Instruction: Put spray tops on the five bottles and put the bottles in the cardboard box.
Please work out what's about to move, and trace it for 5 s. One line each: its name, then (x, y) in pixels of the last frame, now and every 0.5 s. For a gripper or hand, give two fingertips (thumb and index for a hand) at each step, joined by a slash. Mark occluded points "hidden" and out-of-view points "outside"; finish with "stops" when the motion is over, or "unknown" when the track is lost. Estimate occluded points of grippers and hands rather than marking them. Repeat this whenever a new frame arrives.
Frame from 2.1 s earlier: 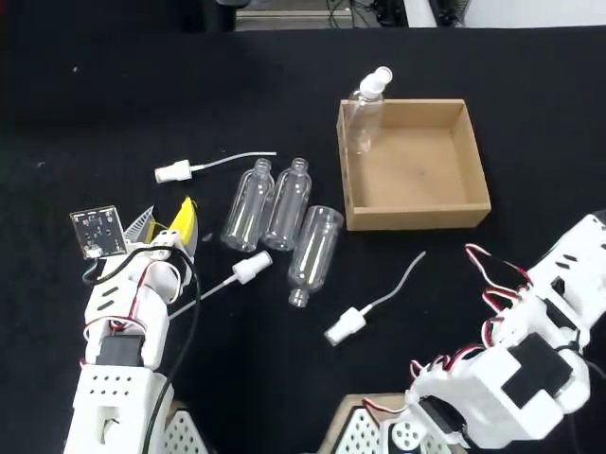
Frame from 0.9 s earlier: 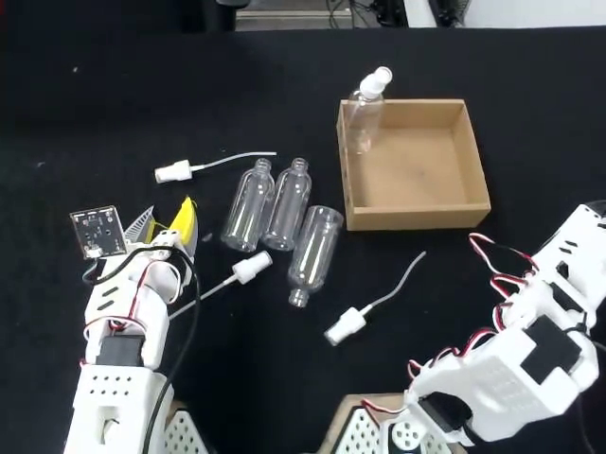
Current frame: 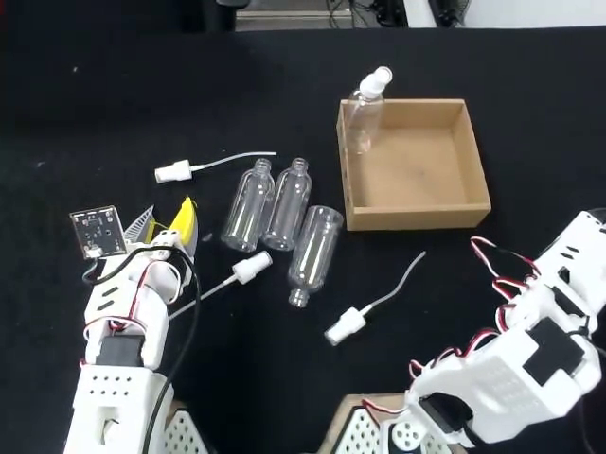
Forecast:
clear bottle with spray top: hidden hidden (595, 156) (472, 130) (392, 126) (387, 141) (383, 144) (383, 144) (391, 133) (408, 122) (425, 110)
left gripper: (153, 206)/(188, 197) (153, 206)/(188, 197) (153, 206)/(188, 197) (153, 206)/(188, 197) (153, 206)/(188, 197) (166, 206)/(201, 199) stops
right gripper: outside outside (583, 128)/(604, 142) (454, 98)/(500, 107) (372, 100)/(419, 106) (370, 118)/(413, 129) (367, 122)/(409, 133) (367, 122)/(409, 133) (373, 110)/(416, 123) (390, 97)/(432, 110) (406, 85)/(449, 97)

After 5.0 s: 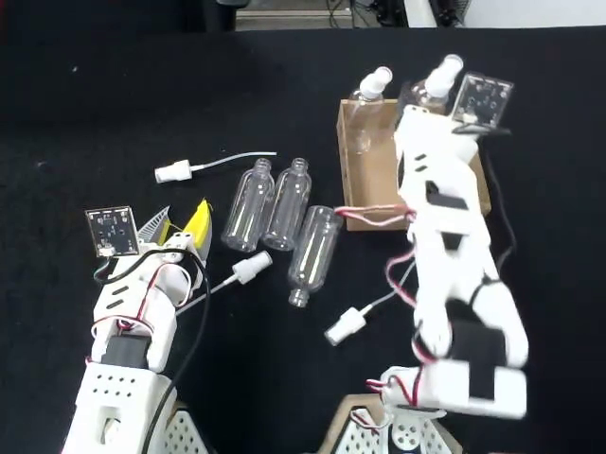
clear bottle with spray top: (425, 110) (422, 106) (419, 102) (418, 101) (419, 96) (418, 94) (415, 99) (408, 104) (405, 106) (409, 106) (409, 110)
right gripper: (406, 85)/(449, 97) (403, 83)/(443, 94) (401, 82)/(439, 92) (400, 81)/(437, 92) (401, 76)/(439, 87) (401, 75)/(439, 85) (398, 80)/(436, 89) (390, 87)/(428, 93) (387, 89)/(425, 94) (391, 90)/(429, 96) (391, 95)/(429, 100)
human hand: outside outside (512, 440)/(472, 413) (508, 432)/(470, 402) (503, 435)/(466, 411) (494, 439)/(461, 418) (481, 446)/(452, 423) (466, 451)/(441, 427) (465, 452)/(442, 431) (478, 451)/(453, 428) (478, 452)/(446, 440)

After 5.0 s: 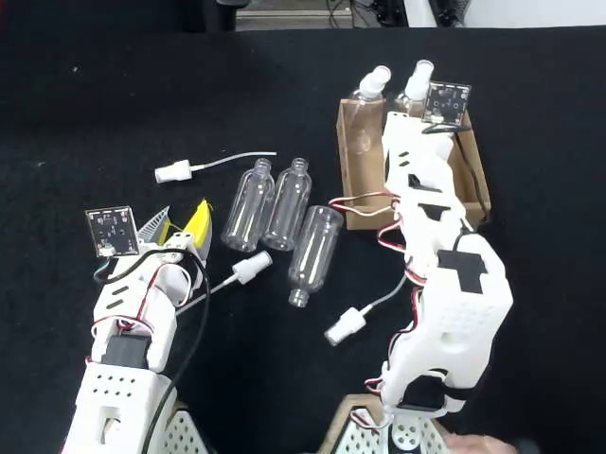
clear bottle with spray top: (409, 110) (412, 110) (416, 113) (417, 113) (418, 114) (420, 115) (421, 115) (421, 115) (421, 115) (418, 114) (412, 111)
right gripper: (391, 95)/(429, 100) (391, 95)/(435, 102) (393, 102)/(440, 108) (394, 104)/(441, 110) (402, 112)/(444, 118) (412, 123)/(448, 127) (422, 133)/(452, 136) (453, 121)/(471, 125) (459, 123)/(469, 128) (448, 127)/(457, 133) (437, 127)/(446, 132)
human hand: (478, 452)/(446, 440) (478, 452)/(445, 441) (491, 443)/(443, 446) (498, 440)/(443, 448) outside outside outside outside outside outside outside

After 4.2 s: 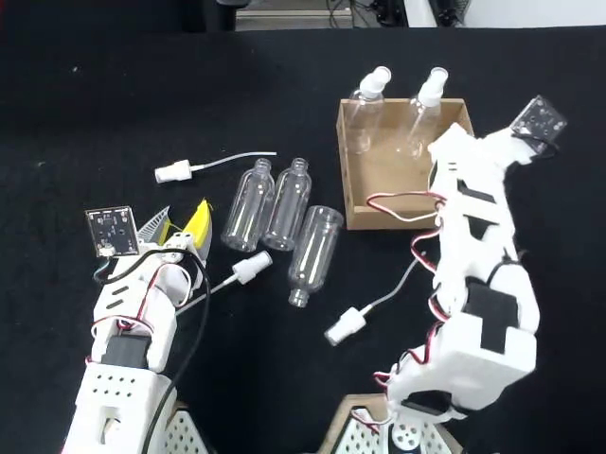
clear bottle with spray top: (421, 115) (416, 113) (410, 110) (404, 108) stops
left gripper: (169, 206)/(205, 200) (169, 206)/(205, 200) (169, 206)/(205, 200) (169, 206)/(205, 200) (169, 206)/(205, 200) (169, 206)/(205, 200) (166, 206)/(201, 199) (149, 206)/(185, 197) (141, 206)/(176, 196) (133, 208)/(168, 195) (125, 209)/(159, 194)
right gripper: (454, 128)/(463, 133) (444, 127)/(452, 133) (433, 126)/(442, 132) (422, 126)/(431, 131) (414, 124)/(422, 130) (421, 127)/(430, 132) (417, 139)/(428, 142) (328, 181)/(345, 177) (283, 225)/(301, 217) (289, 237)/(312, 231) (295, 249)/(323, 246)

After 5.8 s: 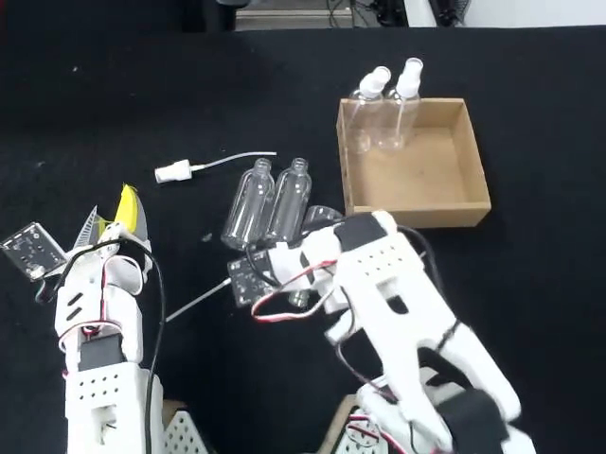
clear plastic bottle: (313, 253) (316, 249) (308, 253) (300, 257) (294, 261) (292, 264) (289, 267) (314, 242) (359, 198) (396, 213) (433, 219)
clear plastic bottle: (249, 207) (247, 205) (239, 203) (232, 200) stops
clear plastic bottle: (288, 206) (288, 206) (281, 203) (273, 200) (269, 197) stops
white spray top with tube: (231, 280) (231, 280) (227, 283) (222, 285) (219, 286) (219, 285) (218, 283) (218, 283) (218, 283) (218, 283) hidden
left gripper: (97, 205)/(126, 184) (97, 205)/(126, 184) (97, 205)/(126, 184) (97, 205)/(126, 184) (97, 205)/(126, 184) (97, 205)/(126, 184) (97, 205)/(126, 184) (110, 209)/(140, 191) (131, 215)/(164, 201) (189, 241)/(221, 243) (239, 279)/(266, 294)
right gripper: (295, 255)/(335, 258) (295, 247)/(338, 258) (293, 246)/(328, 265) (290, 245)/(318, 271) (288, 245)/(310, 276) (285, 248)/(306, 278) (283, 251)/(302, 279) (305, 232)/(330, 248) (343, 199)/(381, 195) (376, 210)/(418, 206) (414, 212)/(456, 213)

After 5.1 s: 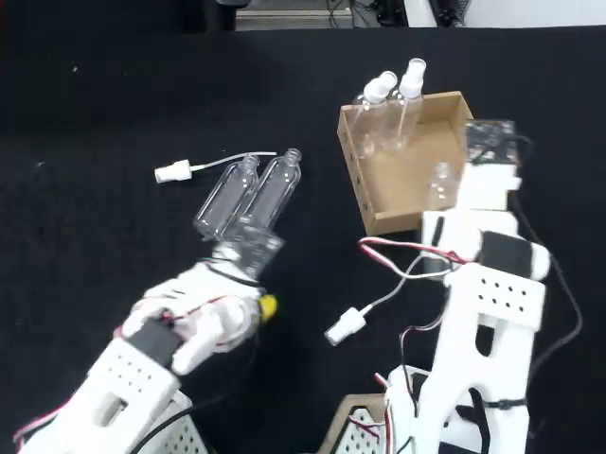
clear plastic bottle: (440, 219) (444, 221) (447, 222) (449, 222) (449, 223) (463, 227) (471, 229) stops
white spray top with tube: (365, 308) (365, 308) (365, 308) (364, 315) (362, 331) (363, 338) (362, 335) (344, 323) (325, 312) stops
left gripper: (248, 288)/(275, 305) (283, 301)/(307, 322) (318, 315)/(339, 339) (325, 319)/(343, 344) (289, 308)/(303, 328) (321, 313)/(330, 336) (350, 316)/(358, 333) (329, 305)/(332, 319) (310, 297)/(314, 306) (308, 301)/(322, 295) (305, 305)/(329, 285)
right gripper: (421, 212)/(464, 214) (424, 213)/(467, 215) (427, 213)/(470, 217) (429, 214)/(472, 218) (429, 214)/(472, 219) (444, 217)/(485, 224) (453, 219)/(493, 226) stops

